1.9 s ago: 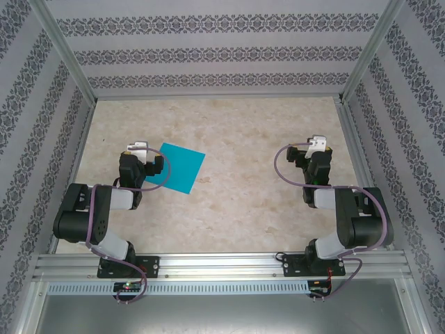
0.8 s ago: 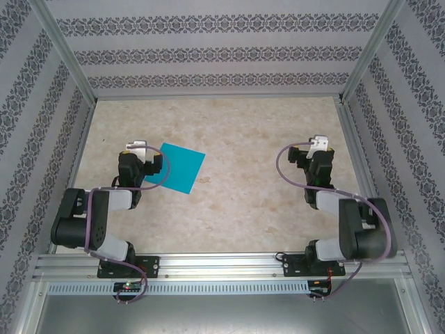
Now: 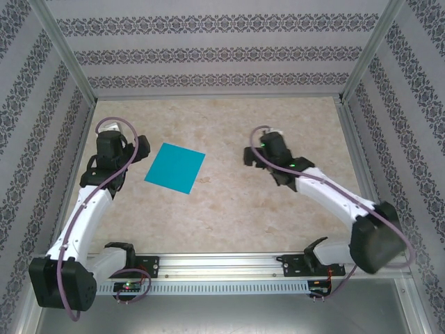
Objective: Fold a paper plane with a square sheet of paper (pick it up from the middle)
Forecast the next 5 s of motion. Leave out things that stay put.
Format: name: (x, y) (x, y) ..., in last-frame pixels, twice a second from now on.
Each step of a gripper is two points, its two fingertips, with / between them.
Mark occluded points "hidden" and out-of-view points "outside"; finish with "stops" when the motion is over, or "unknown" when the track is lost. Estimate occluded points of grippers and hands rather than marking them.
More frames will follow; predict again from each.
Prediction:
teal paper sheet: (176, 167) (176, 167) (176, 167) (197, 182) (210, 191) stops
robot's left gripper: (117, 151)/(141, 141) (114, 156)/(139, 145) (113, 159)/(137, 148) (113, 160)/(138, 148) (114, 161)/(139, 150) (116, 163)/(140, 152) stops
robot's right gripper: (250, 152)/(274, 154) (178, 174)/(201, 166) (181, 184)/(201, 176) (215, 195)/(236, 186) (214, 190)/(236, 181) (202, 197)/(222, 186) (203, 198)/(221, 188) (204, 196)/(220, 188) (199, 189)/(220, 180) (200, 189)/(220, 181) (204, 187)/(217, 182)

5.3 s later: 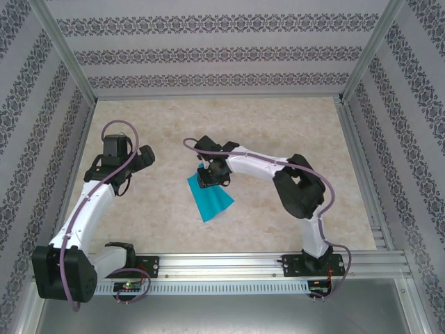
teal paper sheet: (210, 191) (201, 181) (209, 183) (217, 185) (221, 185) stops
robot's left gripper: (124, 165)/(147, 154) (149, 175)/(167, 165) (165, 179)/(185, 170) (183, 180)/(200, 174) (199, 182)/(206, 179) (207, 180)/(211, 179) (203, 177)/(208, 175) (203, 176)/(207, 175) (204, 177)/(208, 176) (211, 179)/(214, 178) (209, 179)/(211, 178)
robot's right gripper: (203, 186)/(210, 184) (199, 174)/(204, 175) (216, 180)/(230, 181) (221, 179)/(234, 181) (227, 177)/(236, 180) stops

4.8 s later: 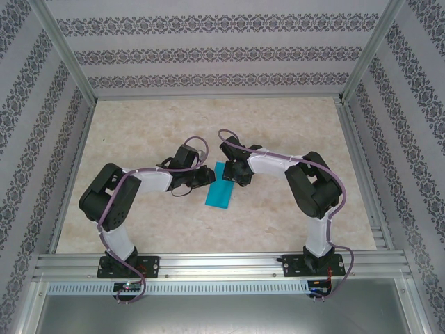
robot's right gripper: (229, 179)/(237, 182) (228, 180)/(238, 182) (229, 180)/(238, 182) (227, 178)/(237, 181) (227, 169)/(236, 172) (218, 181)/(221, 182) (218, 185)/(222, 186) (219, 183)/(225, 185) (222, 185)/(233, 188) (222, 185)/(231, 188) (215, 184)/(225, 186)

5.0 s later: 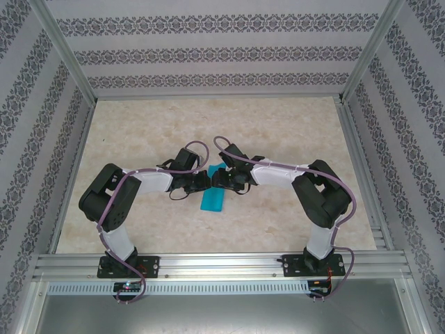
robot's right gripper: (215, 184)/(225, 186) (217, 186)/(226, 188) (220, 187)/(228, 189) (219, 187)/(228, 189) (220, 187)/(228, 189) (219, 187)/(228, 189) (225, 177)/(227, 178) (218, 184)/(218, 184) (221, 189)/(221, 189) (231, 189)/(231, 189) (220, 177)/(220, 177)

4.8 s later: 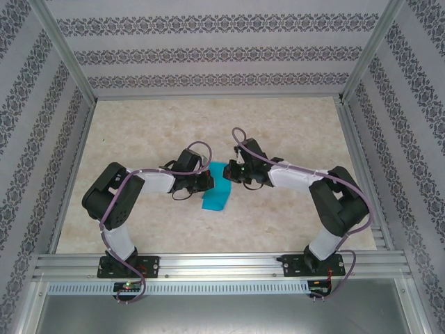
robot's right gripper: (224, 176)/(224, 176) (224, 181)/(224, 181) (235, 170)/(235, 170) (221, 175)/(221, 175) (233, 165)/(233, 165) (226, 174)/(226, 174) (221, 196)/(221, 196) (223, 204)/(223, 204) (217, 203)/(217, 203) (225, 210)/(225, 210) (224, 191)/(224, 191)

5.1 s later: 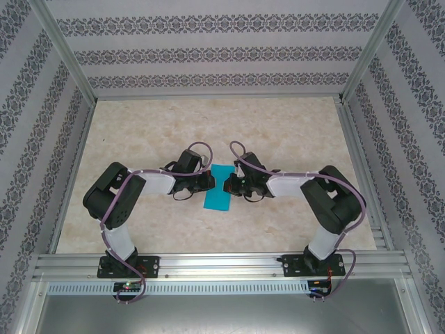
teal paper sheet: (220, 187) (218, 188) (211, 192) stops
robot's left gripper: (213, 186)/(213, 186) (214, 186)/(214, 186) (194, 175)/(200, 173) (194, 191)/(198, 190) (210, 201)/(211, 201) (211, 204)/(211, 204) (211, 204)/(211, 204) (208, 205)/(209, 205) stops
robot's right gripper: (224, 190)/(224, 190) (223, 195)/(223, 195) (208, 193)/(208, 193) (208, 182)/(208, 182) (215, 191)/(216, 191) (213, 196)/(213, 196) (214, 198)/(214, 198) (214, 198)/(214, 198) (219, 195)/(219, 195) (234, 181)/(234, 181) (230, 180)/(230, 180)

